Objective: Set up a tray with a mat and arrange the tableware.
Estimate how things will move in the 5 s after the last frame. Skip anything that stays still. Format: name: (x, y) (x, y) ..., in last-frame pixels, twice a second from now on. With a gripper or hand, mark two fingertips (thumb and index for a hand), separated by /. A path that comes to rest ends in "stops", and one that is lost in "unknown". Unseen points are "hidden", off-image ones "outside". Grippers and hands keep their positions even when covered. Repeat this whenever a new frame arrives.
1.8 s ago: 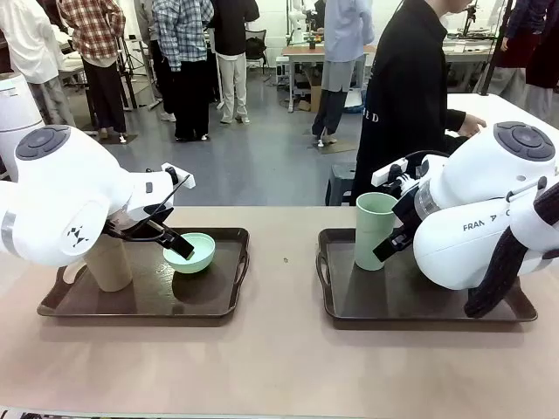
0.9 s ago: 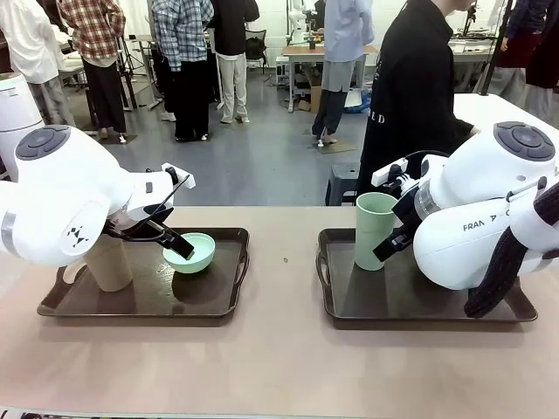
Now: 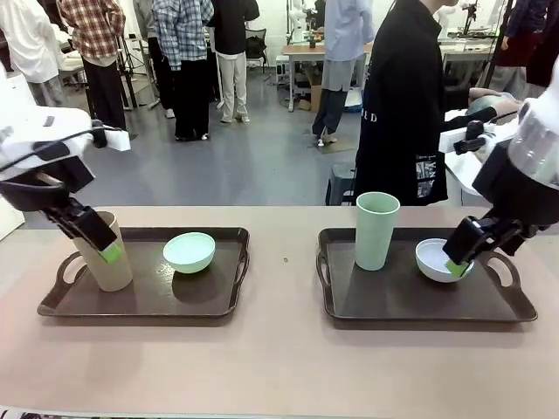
blue cloth mat: (486, 106) (472, 100) (472, 111) (441, 126) (394, 139) (372, 152) (387, 166) (398, 173) (399, 175) (398, 173) (391, 165)
hand on the left: (514, 102)/(521, 107) (479, 100)/(487, 107) (463, 105)/(466, 115) (423, 117)/(424, 127) (373, 128)/(370, 138) (345, 140)/(343, 150) (357, 152)/(353, 163) (367, 158)/(361, 169) (366, 160)/(360, 170) (364, 161)/(358, 170) (357, 159)/(352, 169)
hand on the right: (489, 95)/(505, 94) (470, 93)/(482, 91) (459, 101)/(472, 101) (437, 113)/(450, 116) (404, 126)/(415, 129) (391, 140)/(402, 143) (408, 154)/(419, 158) (421, 160)/(433, 165) (424, 162)/(436, 167) (422, 158)/(435, 163) (413, 146)/(427, 152)
robot's left gripper: (116, 256)/(83, 235) (125, 227)/(104, 214) (106, 205)/(97, 206) (42, 128)/(70, 169) (14, 130)/(41, 188) outside/(32, 172) stops
robot's right gripper: (501, 252)/(452, 270) (477, 233)/(437, 235) (492, 216)/(461, 202) (492, 190)/(502, 146) (503, 191)/(530, 136) (505, 185)/(532, 130) stops

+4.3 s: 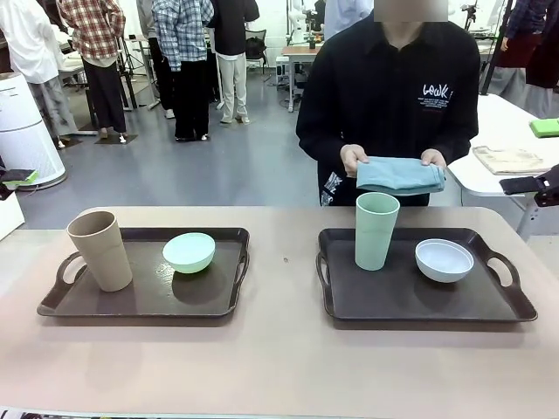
blue cloth mat: (400, 175) (394, 168) (388, 161) (382, 154) (399, 153) (386, 158) (378, 159) (375, 159) (380, 155) (384, 137) (371, 144)
hand on the left: (366, 161)/(360, 171) (360, 160)/(354, 170) (354, 158)/(349, 168) (348, 156)/(343, 167) (361, 137)/(361, 149) (375, 119)/(380, 137) (374, 119)/(380, 134) (364, 124)/(369, 133) (331, 126)/(336, 135) (313, 114)/(317, 123) (336, 79)/(339, 86)
hand on the right: (425, 162)/(438, 168) (417, 150)/(430, 156) (408, 139)/(422, 145) (399, 127)/(414, 134) (394, 117)/(407, 117) (380, 119)/(396, 126) (384, 123)/(392, 132) (396, 125)/(398, 134) (425, 127)/(437, 132) (454, 130)/(454, 139) (429, 153)/(445, 164)
robot's left gripper: outside/(33, 175) outside/(33, 175) outside/(35, 174) (163, 114)/(168, 139) (198, 141)/(197, 151) (274, 203)/(274, 176) (291, 212)/(291, 180) (323, 215)/(323, 192) (335, 213)/(334, 190) (344, 233)/(342, 214) (359, 238)/(358, 220)
robot's right gripper: (505, 187)/(532, 131) (505, 187)/(532, 131) (504, 190)/(521, 140) (549, 159)/(512, 140) outside/(522, 155) (550, 199)/(498, 198) (546, 207)/(494, 206) (514, 231)/(467, 231) (509, 235)/(463, 235) (499, 254)/(455, 254) (491, 262)/(450, 262)

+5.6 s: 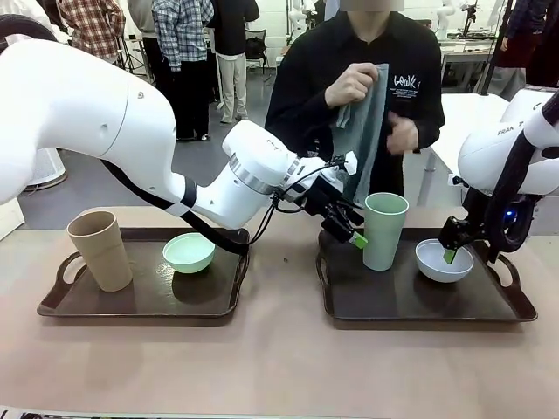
green cup: (383, 231) (383, 231) (384, 232) (386, 233) (383, 231) (382, 231) (377, 220) (362, 148) (359, 144) stops
pale lavender bowl: (444, 260) (444, 260) (444, 260) (444, 260) (444, 260) (447, 258) (445, 253) (487, 202) (496, 195) stops
blue cloth mat: (360, 135) (371, 144) (373, 152) (354, 158) (355, 153) (351, 166) (365, 179) (367, 150) (386, 175) (408, 235) (420, 275)
hand on the left: (376, 68)/(378, 77) (375, 87)/(377, 94) (360, 102)/(358, 110) (361, 98)/(360, 106) (362, 100)/(358, 107) (355, 115)/(352, 123) (319, 126)/(320, 133) outside outside (323, 237)/(334, 255) (324, 263)/(327, 283)
hand on the right: (390, 116)/(390, 141) (393, 91)/(389, 99) (398, 102)/(397, 109) (383, 113)/(386, 121) (372, 95)/(370, 105) (371, 116)/(367, 123) (405, 118)/(400, 130) (444, 79)/(437, 93) (472, 77)/(466, 89) outside (525, 263)/(542, 284)
robot's left gripper: (365, 245)/(364, 223) (368, 245)/(367, 223) (383, 244)/(381, 221) (389, 246)/(388, 231) (384, 243)/(383, 227) (384, 239)/(384, 233) (379, 232)/(376, 216) (364, 162)/(362, 144) (360, 160)/(359, 142) stops
robot's right gripper: (490, 261)/(449, 261) (492, 250)/(451, 249) (484, 258)/(445, 254) (458, 260)/(453, 259) (468, 259)/(465, 259) (472, 257)/(471, 257) (469, 251)/(468, 251) (513, 198)/(511, 198) (522, 193)/(520, 193) stops

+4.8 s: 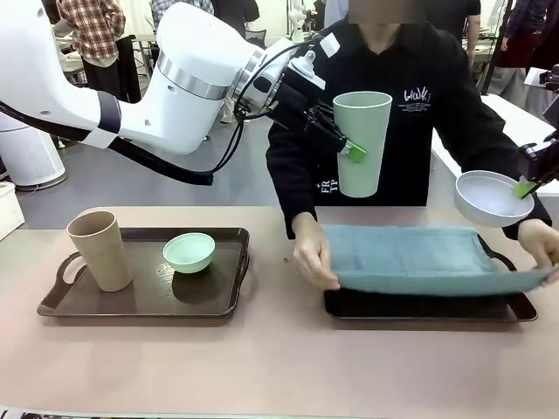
green cup: (361, 144) (361, 144) (361, 144) (361, 144) (361, 144) (365, 158) (376, 197) (375, 204) (379, 233) (380, 245) (378, 245)
pale lavender bowl: (494, 199) (494, 199) (494, 199) (494, 199) (494, 199) (488, 210) (474, 232) (470, 236) (455, 255) (450, 263) (451, 264)
blue cloth mat: (418, 261) (423, 288) stops
hand on the left: (328, 266)/(338, 285) (320, 255)/(315, 274) (321, 229)/(314, 241) (325, 203)/(318, 212) outside outside outside outside (409, 170)/(411, 177) (439, 153)/(441, 160) (476, 147)/(481, 155)
hand on the right: (539, 264)/(544, 283) (504, 256)/(531, 277) (471, 229)/(485, 237) (425, 199)/(430, 209) (387, 185)/(387, 197) (381, 182)/(378, 194) outside outside (404, 162)/(413, 174) (431, 145)/(440, 151) (455, 137)/(467, 138)
robot's left gripper: (363, 157)/(361, 139) (363, 157)/(361, 139) (363, 157)/(361, 139) (363, 157)/(361, 139) (363, 157)/(361, 139) (365, 172)/(365, 153) (374, 216)/(378, 190) (371, 223)/(375, 199) (377, 251)/(382, 227) (375, 264)/(383, 238) (373, 259)/(381, 232)
robot's right gripper: (521, 195)/(519, 195) (521, 195)/(519, 195) (521, 195)/(519, 195) (521, 195)/(519, 195) (521, 195)/(519, 195) (513, 207)/(511, 207) (499, 226)/(498, 226) (496, 234)/(494, 234) (476, 254)/(475, 255) (479, 255)/(463, 257) (485, 255)/(466, 256)

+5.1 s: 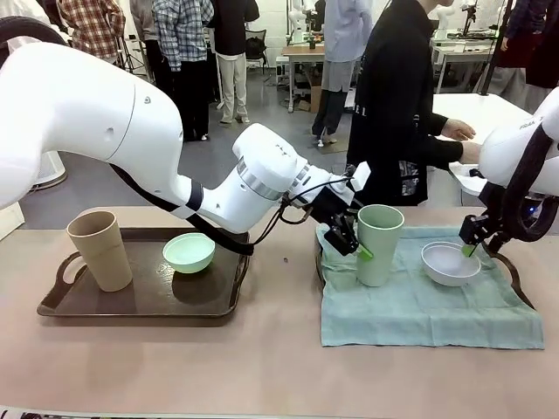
beige cloth mat: hidden (514, 161) (514, 161) (512, 151) (500, 130) (480, 130) (441, 140) (379, 148) (314, 153) (267, 148) (233, 154)
hand on the left: (484, 147)/(489, 155) (509, 150)/(515, 160) (522, 155)/(528, 165) (522, 147)/(528, 158) (509, 127)/(514, 141) (478, 122)/(482, 132) (431, 128)/(431, 137) (362, 130)/(361, 140) (297, 131)/(291, 141) (263, 124)/(256, 133) (231, 129)/(224, 135)
hand on the right: (459, 136)/(473, 136) (477, 140)/(486, 141) (490, 141)/(500, 144) (491, 133)/(506, 133) (479, 113)/(498, 112) (462, 112)/(480, 113) (436, 121)/(451, 126) (388, 131)/(398, 137) (333, 141)/(337, 149) (280, 141)/(279, 149) (242, 148)/(238, 157)
robot's left gripper: (371, 258)/(378, 232) (349, 263)/(354, 240) (304, 234)/(299, 214) (205, 202)/(183, 179) (210, 207)/(189, 185) (212, 205)/(191, 182) (166, 178)/(137, 162) (113, 156)/(90, 161) (109, 131)/(98, 156) (67, 127)/(72, 174) (53, 127)/(63, 178)
robot's right gripper: (490, 253)/(467, 255) (515, 225)/(477, 228) (540, 216)/(498, 218) (545, 215)/(502, 221) (546, 214)/(503, 221) (546, 214)/(503, 221) (549, 199)/(502, 198) (525, 197)/(488, 174) (508, 180)/(497, 133) (542, 154)/outside (538, 162)/outside

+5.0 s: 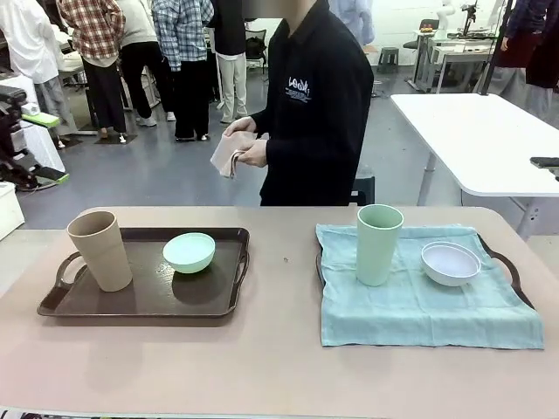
beige cloth mat: (233, 154) (212, 166) (197, 172) (198, 173) (197, 175) (198, 170) (198, 166) (201, 156) (203, 145) (198, 144) (197, 145)
hand on the left: (231, 129)/(224, 135) (204, 140)/(195, 148) (176, 145)/(167, 155) (169, 147)/(160, 156) (164, 149)/(155, 159) (164, 148)/(155, 158) (164, 147)/(156, 156) (175, 151)/(170, 162) (187, 149)/(190, 163) (177, 121)/(188, 140) (180, 113)/(183, 121)
hand on the right: (242, 148)/(238, 157) (226, 158)/(228, 169) (219, 160)/(224, 169) (225, 158)/(232, 167) (224, 158)/(231, 167) (223, 151)/(230, 160) (222, 144)/(229, 153) (217, 127)/(219, 137) (209, 109)/(203, 120) (207, 110)/(197, 121) (207, 118)/(202, 127)
robot's left gripper: (53, 127)/(63, 178) (42, 129)/(61, 183) (43, 126)/(60, 180) (43, 126)/(60, 180) (43, 126)/(60, 180) (43, 126)/(60, 180) (42, 125)/(59, 179) (4, 101)/(1, 137) (7, 107)/(4, 141) (41, 99)/(36, 109) (40, 99)/(34, 110)
robot's right gripper: (538, 162)/outside (540, 173)/outside (540, 173)/outside (540, 173)/outside (540, 173)/outside (540, 173)/outside (538, 167)/outside (452, 114)/(440, 77) (459, 117)/(446, 83) (347, 147)/(320, 149) (356, 134)/(329, 134)

